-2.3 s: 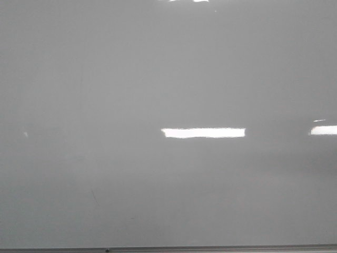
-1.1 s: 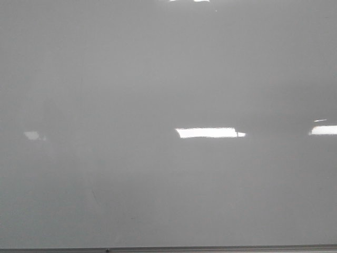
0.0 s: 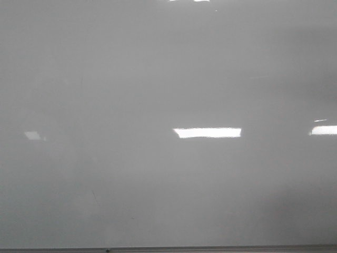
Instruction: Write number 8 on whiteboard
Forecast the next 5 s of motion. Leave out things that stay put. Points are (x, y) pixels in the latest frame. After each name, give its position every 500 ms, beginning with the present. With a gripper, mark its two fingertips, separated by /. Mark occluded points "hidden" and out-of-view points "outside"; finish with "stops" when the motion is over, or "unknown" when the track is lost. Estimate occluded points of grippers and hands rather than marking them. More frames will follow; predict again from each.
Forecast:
black-capped whiteboard marker with taped red ball: hidden hidden hidden hidden hidden hidden (14, 24) (102, 42) (152, 54) (194, 42) (241, 25)
left gripper: outside outside outside outside outside outside (5, 66)/(7, 58) (79, 93)/(84, 84) (120, 116)/(126, 106) (94, 99)/(100, 89) (54, 73)/(61, 62)
right gripper: outside outside outside outside outside outside outside outside (221, 59)/(212, 53) (251, 43)/(241, 37) (288, 24)/(279, 18)

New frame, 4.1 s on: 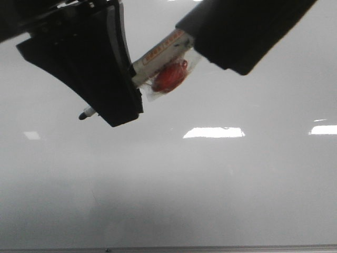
black-capped whiteboard marker with taped red ball: (158, 56) (204, 38) (251, 21) (266, 6) (254, 15) (237, 39) (233, 76) (230, 49) (261, 40) (291, 44) (282, 45)
left gripper: (125, 120)/(132, 110) (86, 94)/(92, 83) (46, 67)/(52, 56) (18, 31)/(23, 22) (9, 15)/(13, 6) (9, 15)/(14, 6) (9, 14)/(13, 6) (9, 14)/(14, 6) (76, 15)/(73, 9) (183, 39)/(174, 32) (248, 66)/(238, 55)
right gripper: (221, 59)/(212, 53) (259, 39)/(250, 33) (296, 19)/(288, 14) (303, 6)/(298, 3) (280, 21)/(279, 17) (250, 52)/(252, 46) (243, 96)/(246, 89) (236, 72)/(240, 66) (290, 74)/(285, 66) (333, 84)/(324, 75) (336, 87)/(329, 80)

